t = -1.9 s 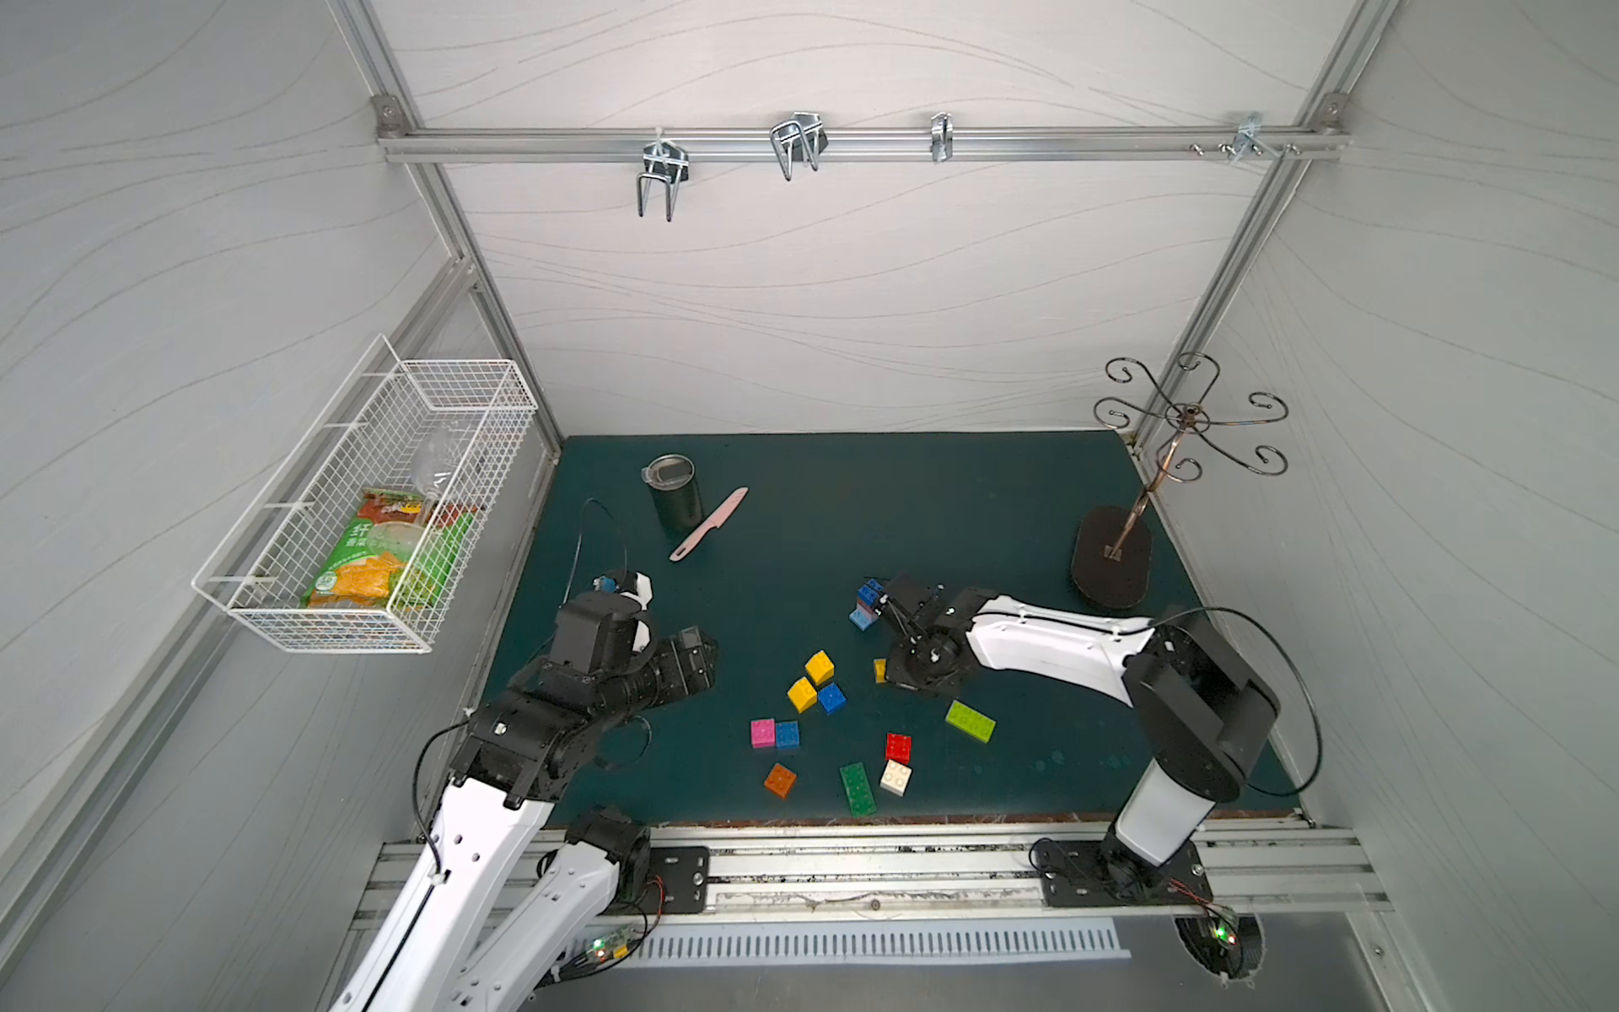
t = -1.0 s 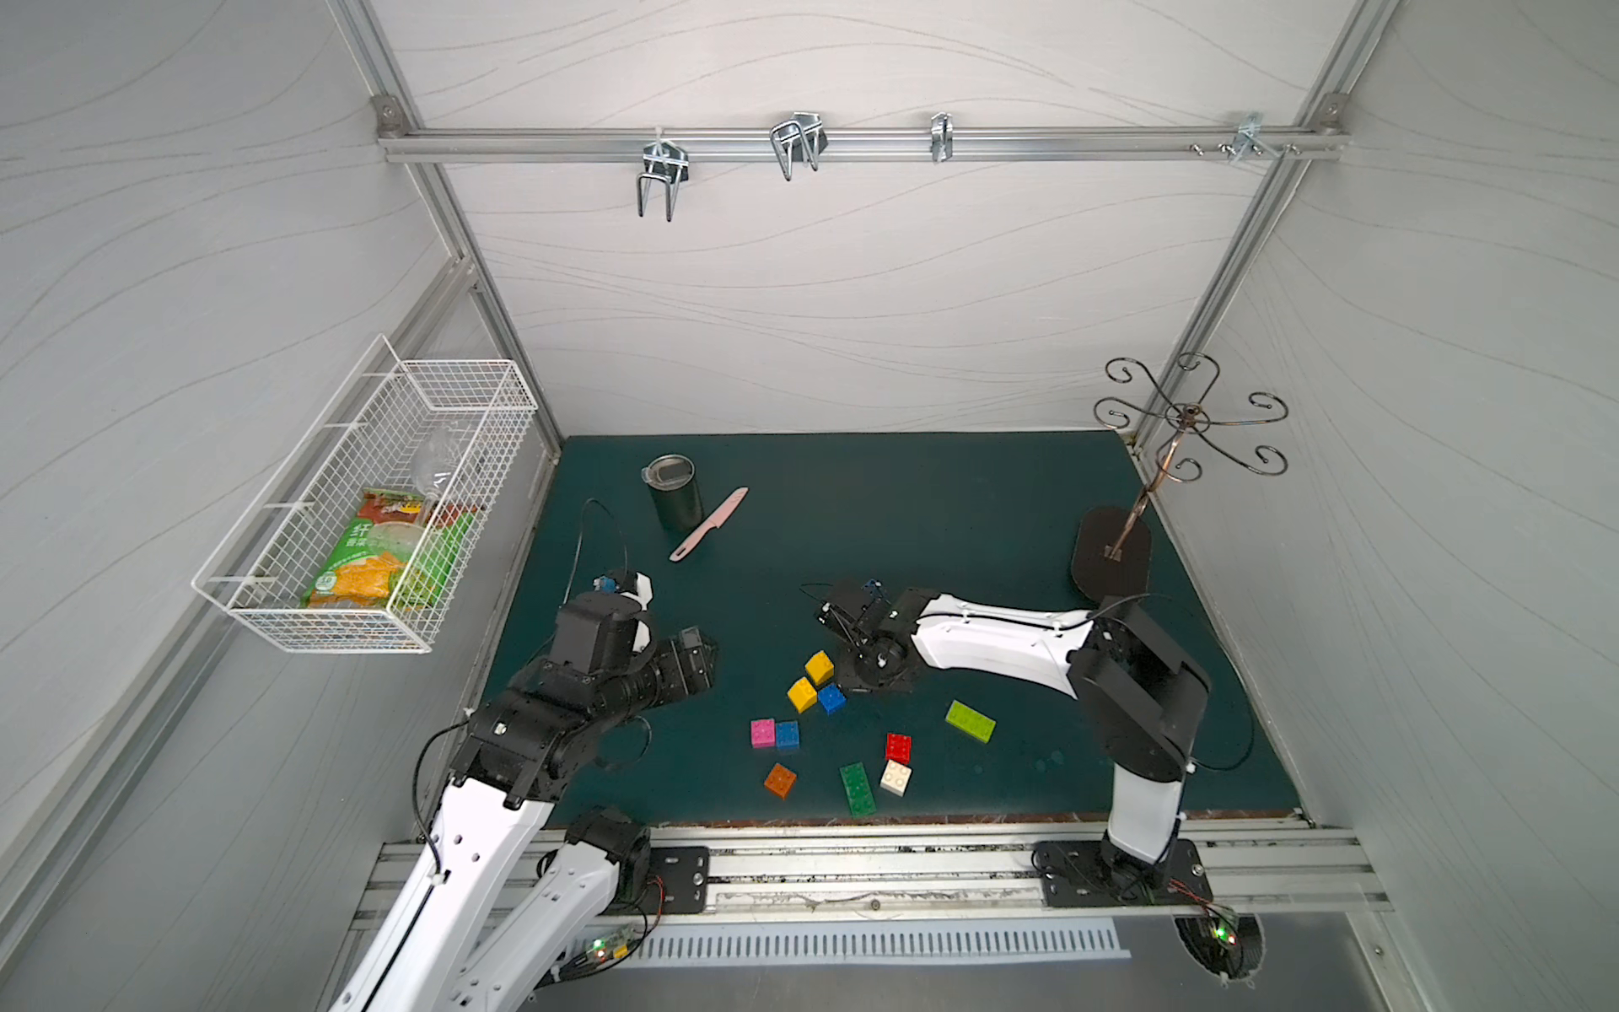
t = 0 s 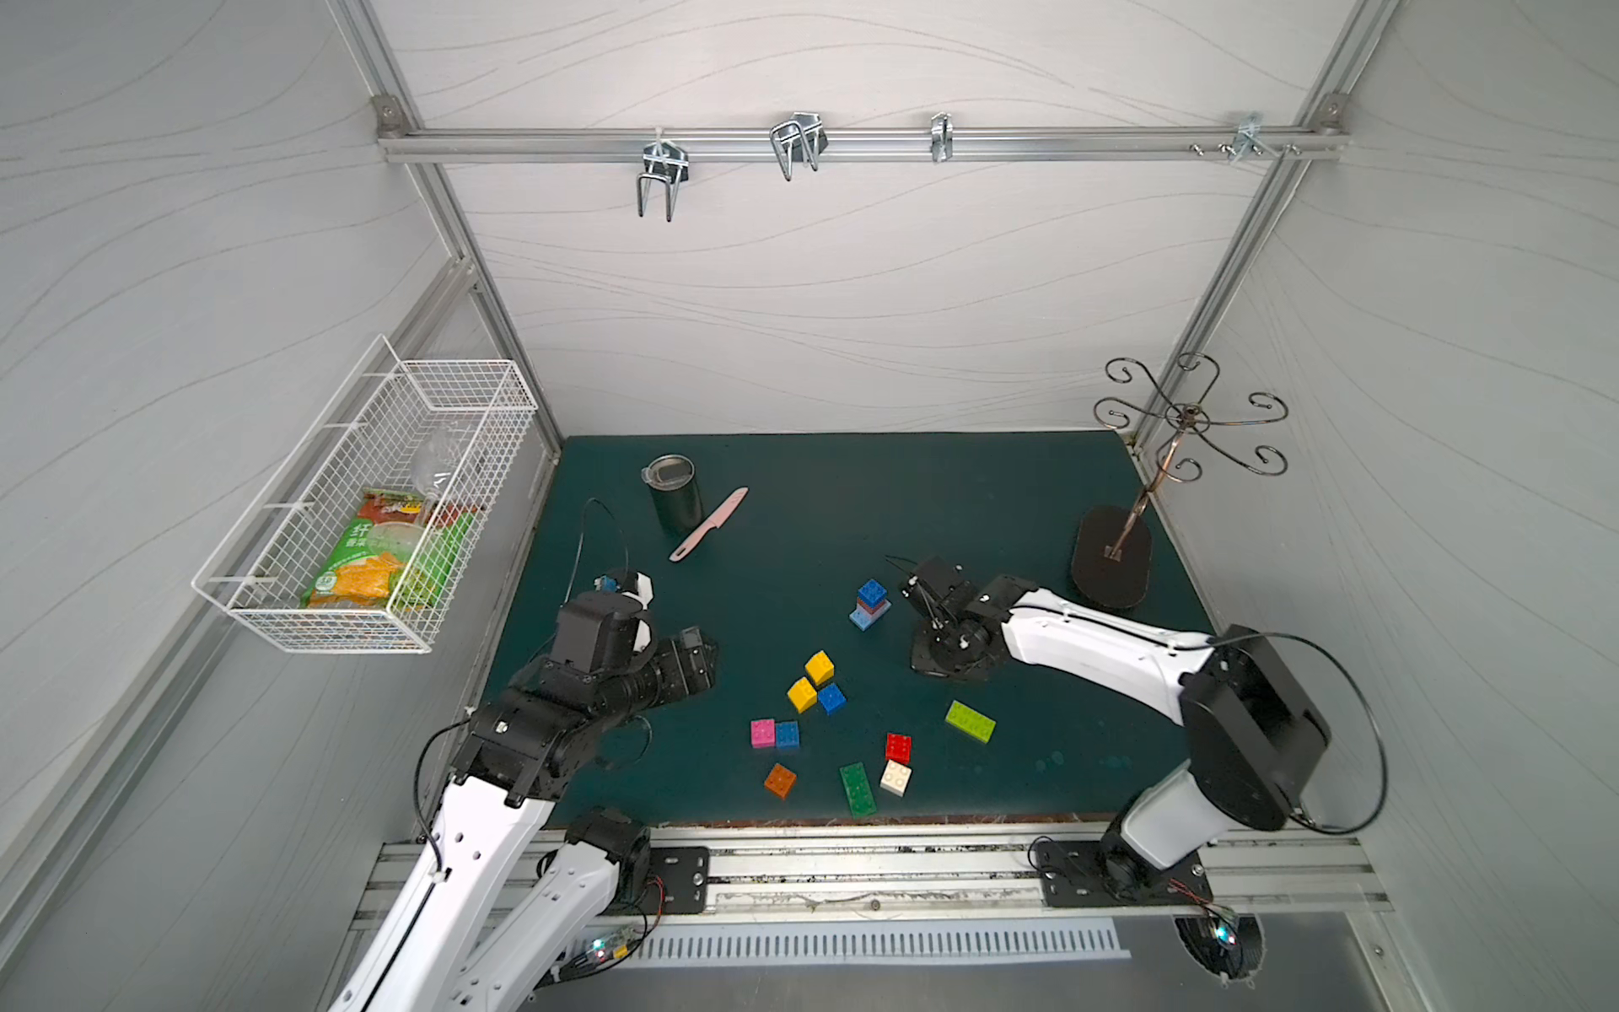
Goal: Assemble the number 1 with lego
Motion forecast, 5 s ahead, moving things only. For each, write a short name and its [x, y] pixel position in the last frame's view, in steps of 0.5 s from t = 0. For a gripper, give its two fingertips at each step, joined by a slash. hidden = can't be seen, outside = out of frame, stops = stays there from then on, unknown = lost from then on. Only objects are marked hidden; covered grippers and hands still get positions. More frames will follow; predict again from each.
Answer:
right gripper: [921, 665]/[964, 673] [956, 635]/[997, 658] [918, 640]/[962, 658] [889, 644]/[938, 658] [902, 643]/[952, 658] [912, 574]/[952, 589] [883, 558]/[917, 567] [872, 570]/[905, 576] [886, 573]/[923, 584] [905, 568]/[947, 584] [914, 591]/[962, 611]

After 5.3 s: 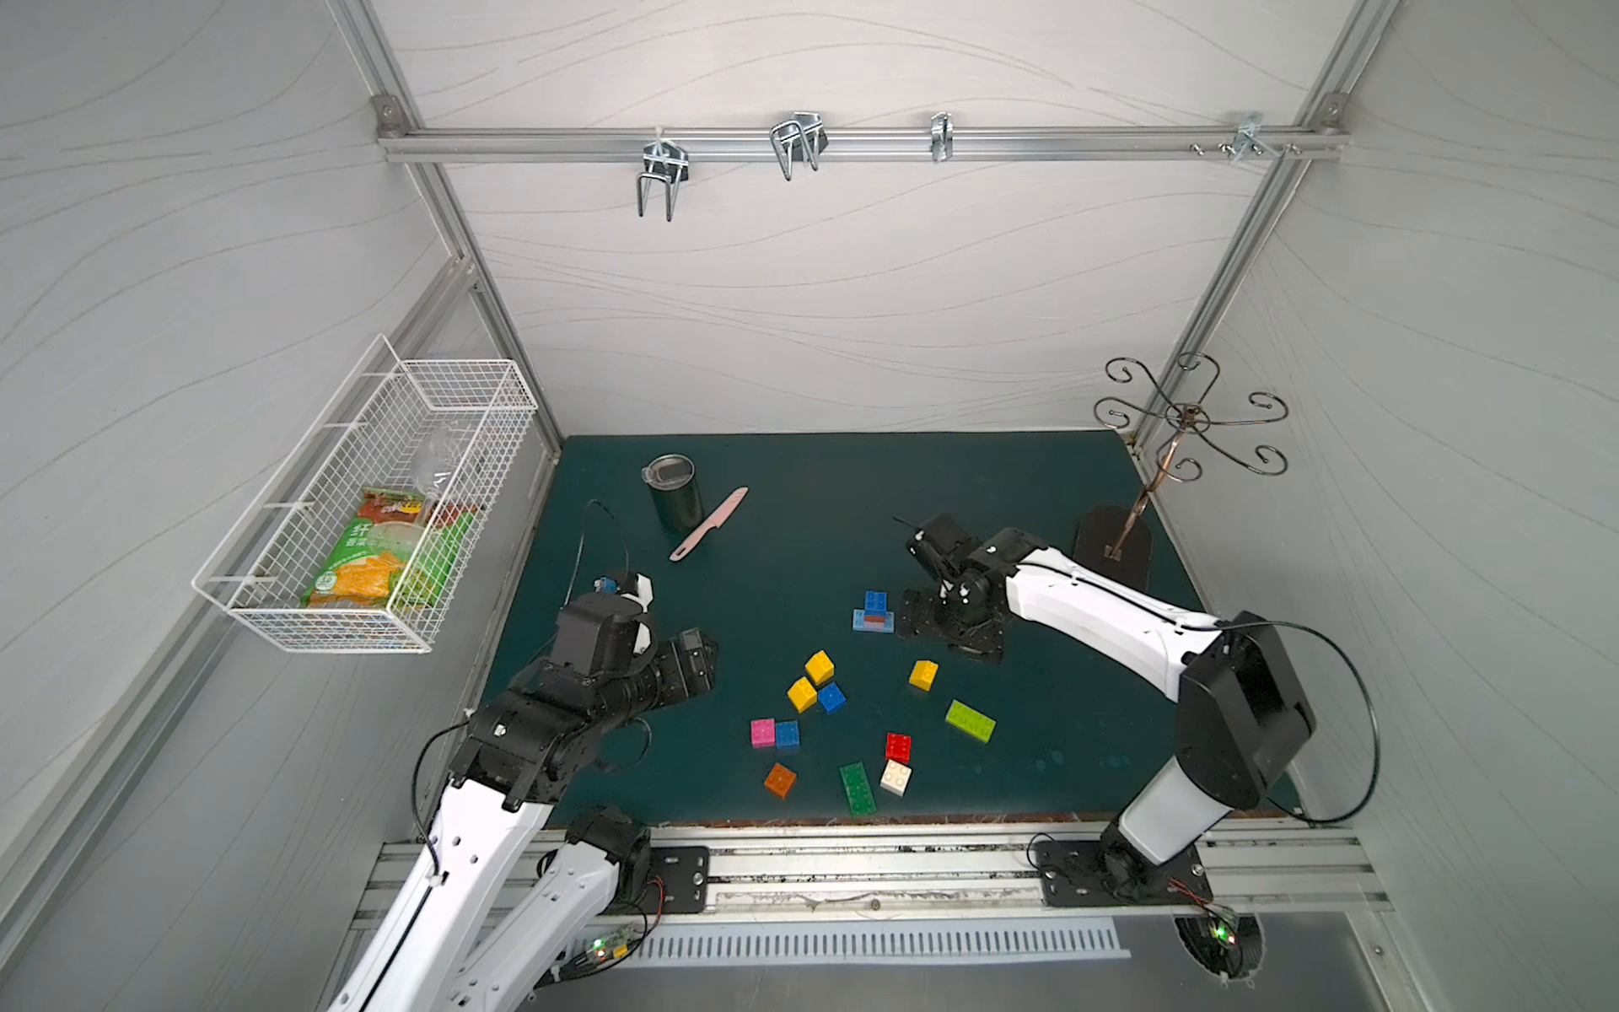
small yellow brick: [923, 676] [923, 676] [923, 676] [923, 676] [923, 676] [922, 672] [907, 641] [876, 582] stops
right gripper: [911, 630]/[964, 650] [898, 663]/[951, 676] [899, 675]/[947, 682] [906, 678]/[942, 682] [911, 678]/[939, 681] [909, 674]/[937, 677] [894, 641]/[922, 643] [863, 582]/[891, 585] stops

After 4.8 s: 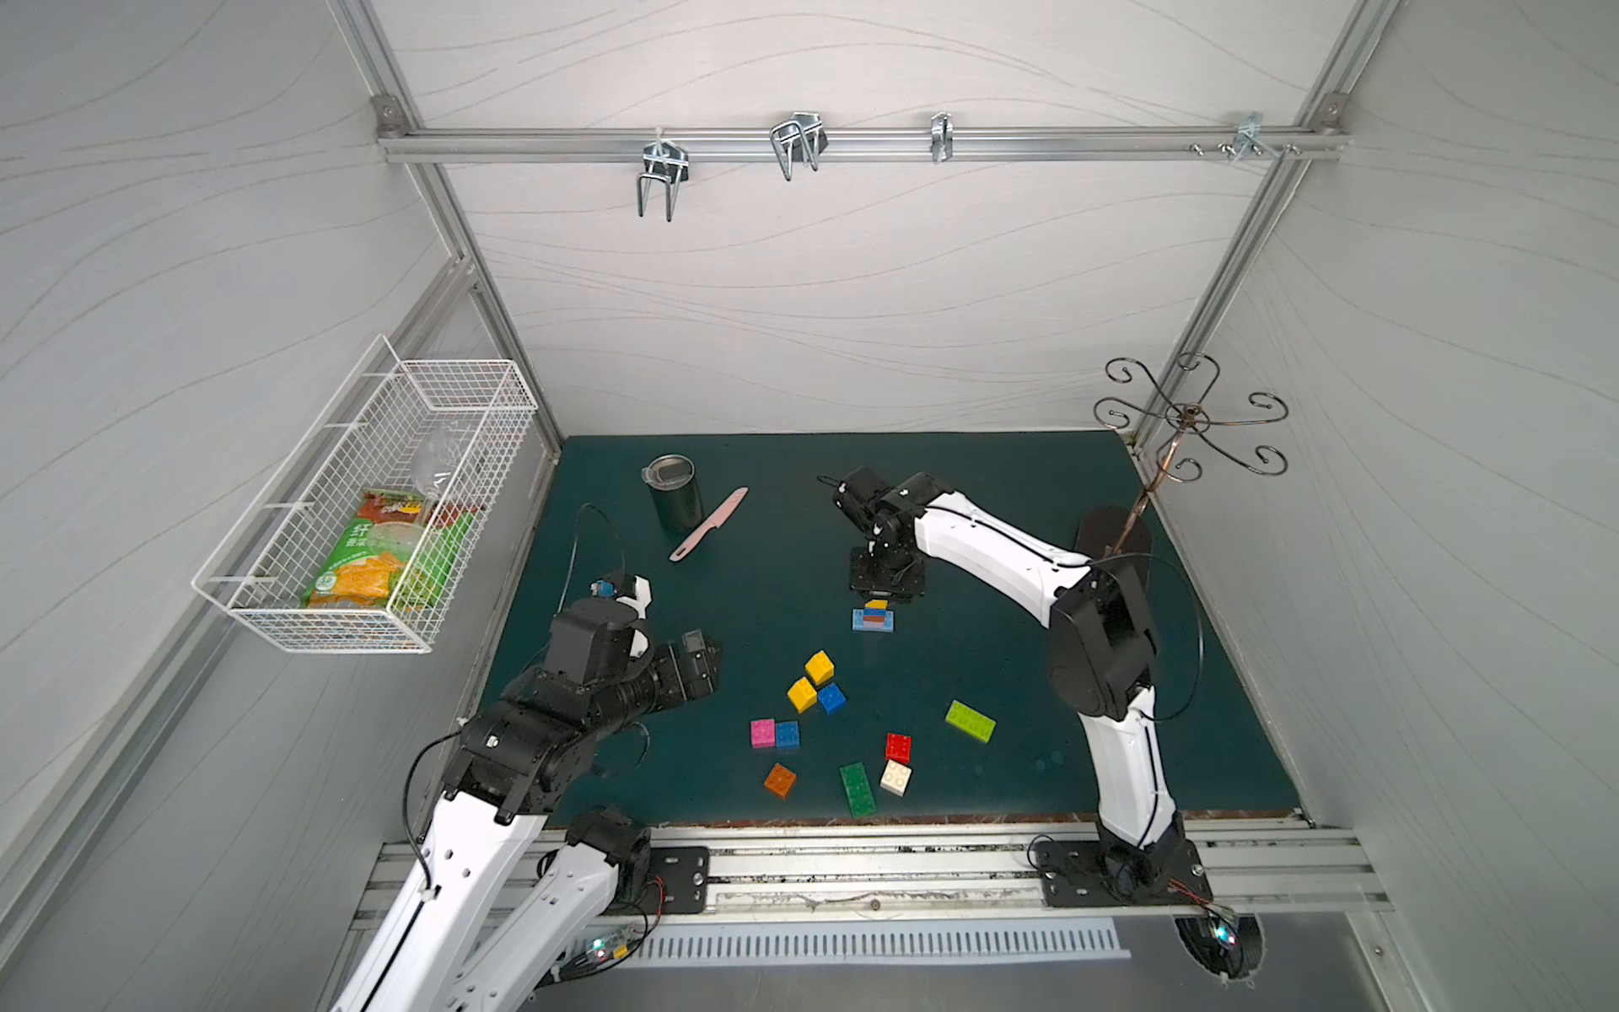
small yellow brick: [875, 595] [875, 595] [875, 595] [875, 595] [875, 595] [875, 595] [875, 595] [875, 594] [874, 585] [862, 559] [860, 554]
right gripper: [863, 595]/[890, 597] [863, 595]/[890, 597] [857, 593]/[897, 595] [865, 592]/[894, 604] [878, 592]/[889, 615] [883, 600]/[898, 622] [877, 629]/[905, 649] [865, 614]/[893, 634] [862, 596]/[885, 616] [854, 582]/[877, 602] [873, 573]/[889, 594]

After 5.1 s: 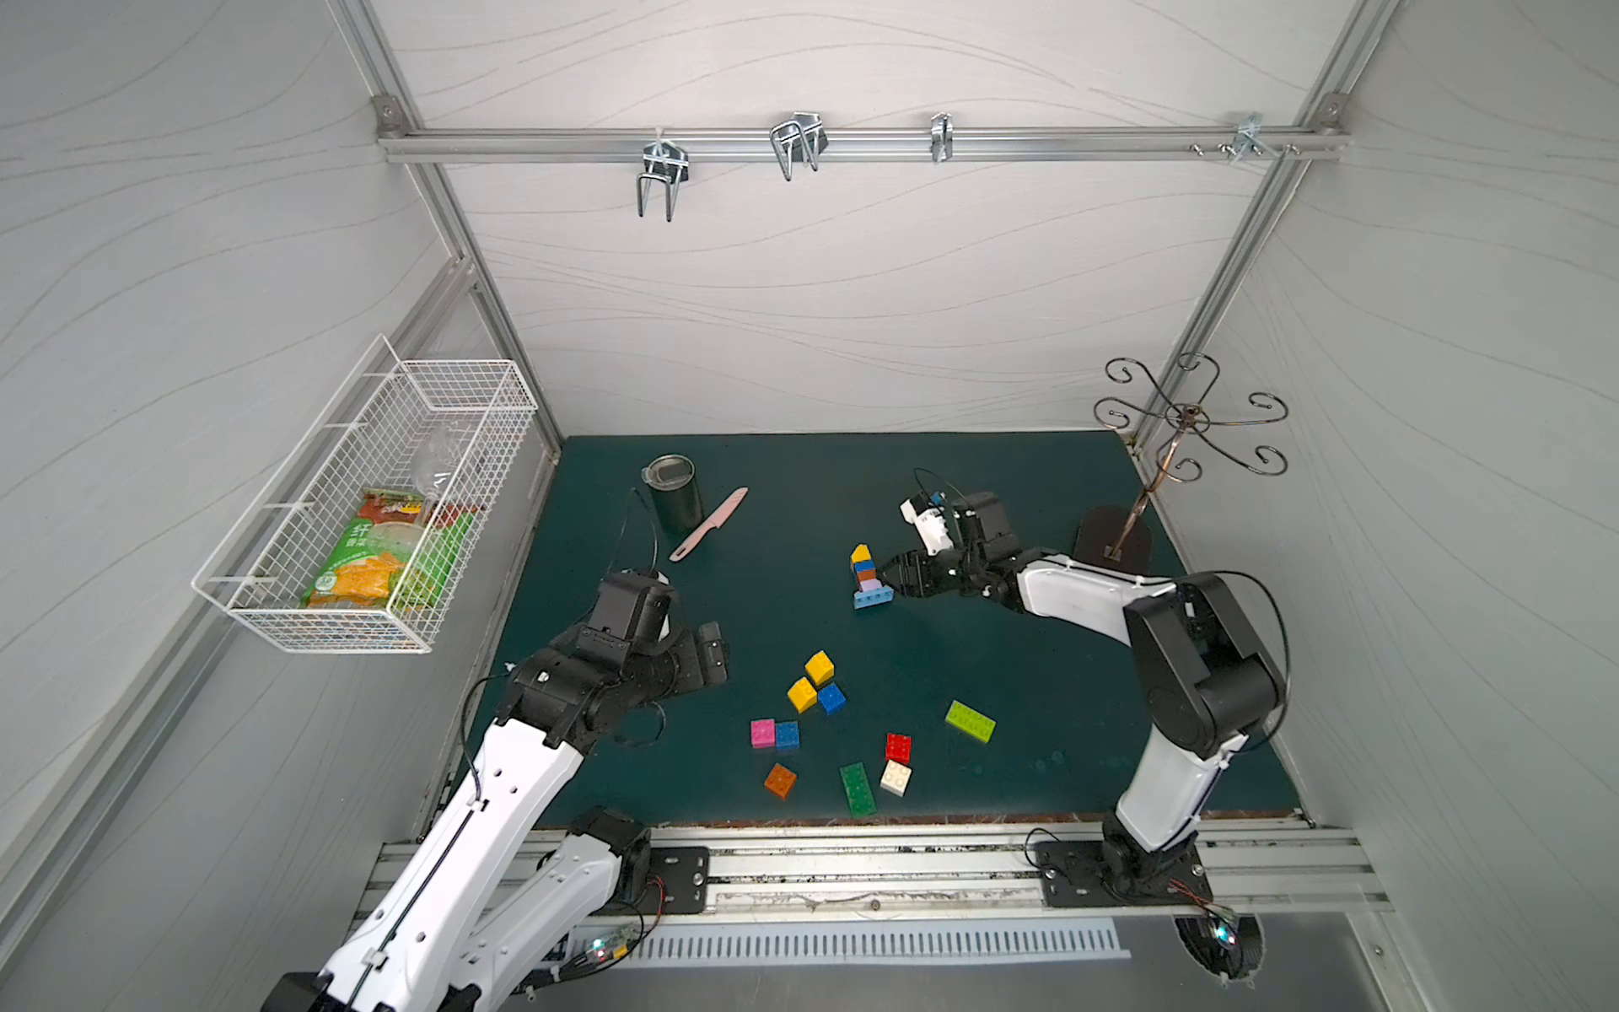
long lime green brick: [969, 721] [969, 721] [969, 721] [969, 721] [969, 721] [961, 717] [919, 696] [883, 676] [883, 676] [883, 676] hidden
right gripper: [878, 572]/[893, 592] [874, 634]/[904, 653] [881, 692]/[926, 701] [907, 707]/[958, 722] [937, 712]/[992, 736] [938, 710]/[984, 729] [896, 691]/[945, 702] [858, 673]/[911, 676] [863, 673]/[926, 678] [885, 739]/[934, 746] [883, 744]/[916, 749]

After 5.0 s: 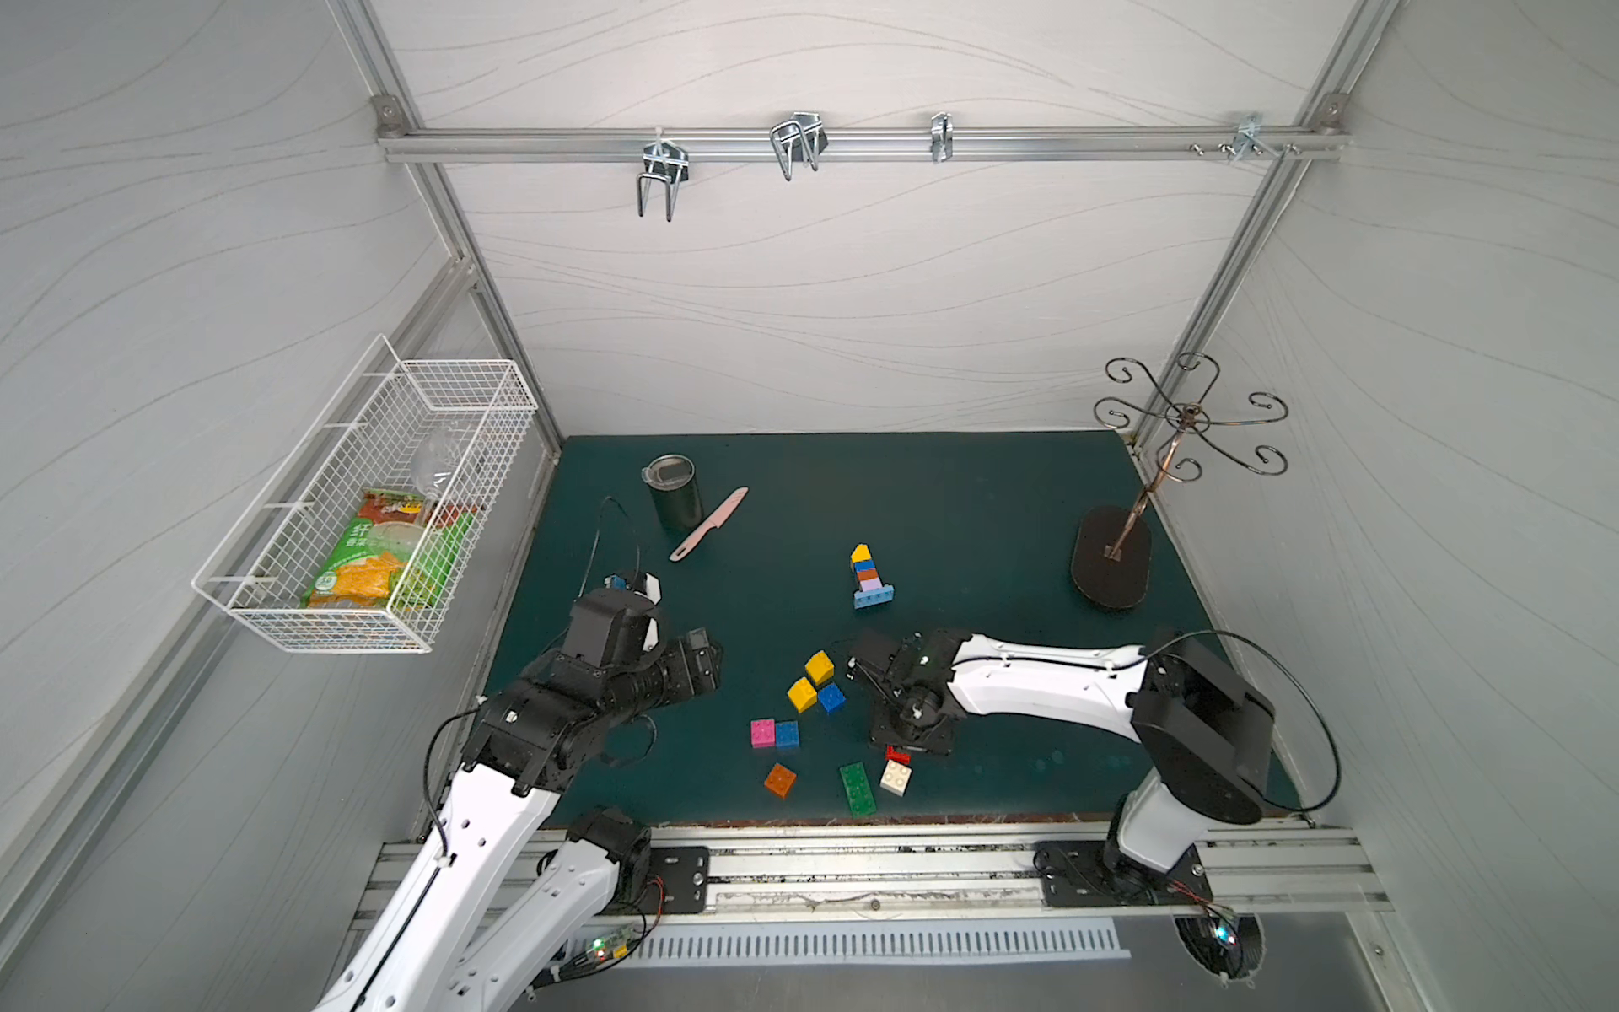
small red brick: [898, 749] [893, 738] [884, 686] [884, 665] [886, 666] [883, 668] [883, 668] [883, 668] [883, 668] [887, 672] [913, 680]
right gripper: [883, 744]/[916, 749] [879, 735]/[909, 738] [871, 683]/[899, 686] [870, 663]/[899, 665] [872, 664]/[901, 665] [870, 665]/[898, 665] [870, 665]/[898, 666] [870, 665]/[898, 668] [870, 667]/[898, 669] [874, 670]/[902, 672] [901, 675]/[928, 679]

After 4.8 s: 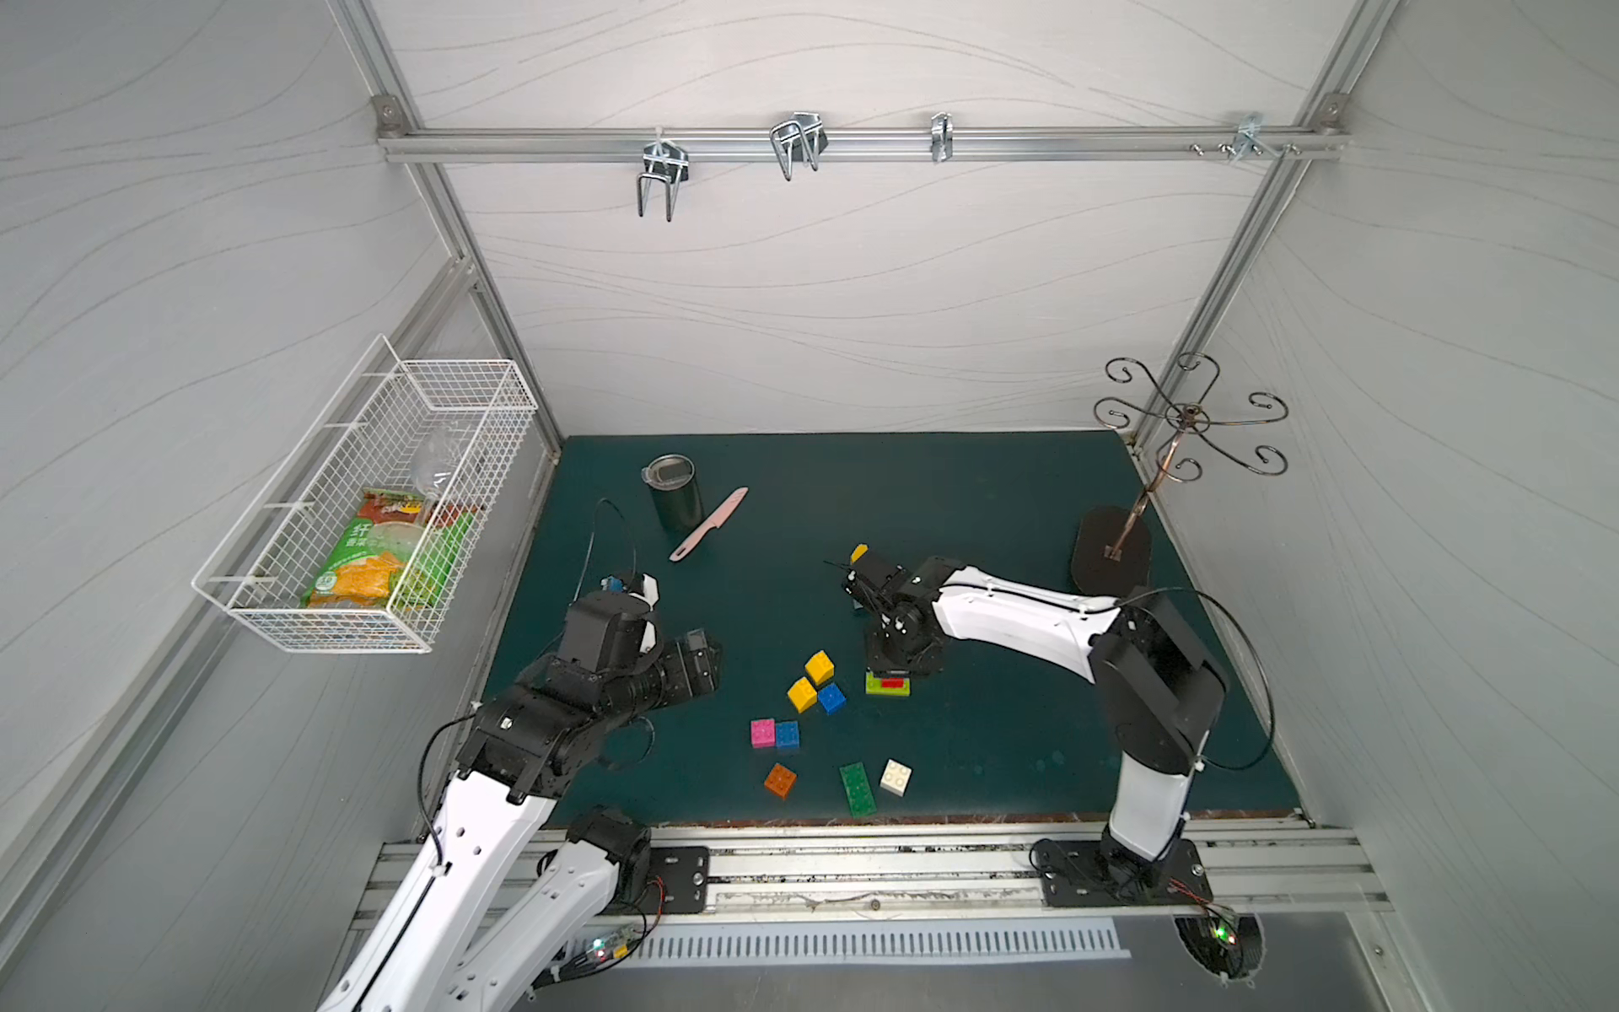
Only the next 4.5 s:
small red brick: [893, 678] [944, 683] [961, 703] [959, 711] [959, 711] [959, 711] [961, 711] [916, 677] [895, 683] [890, 681]
right gripper: [880, 673]/[908, 676] [931, 678]/[959, 683] [949, 696]/[976, 698] [944, 698]/[981, 701] [944, 706]/[984, 708] [944, 706]/[981, 709] [949, 708]/[976, 711] [903, 674]/[931, 677] [882, 680]/[910, 683] [877, 679]/[905, 681]

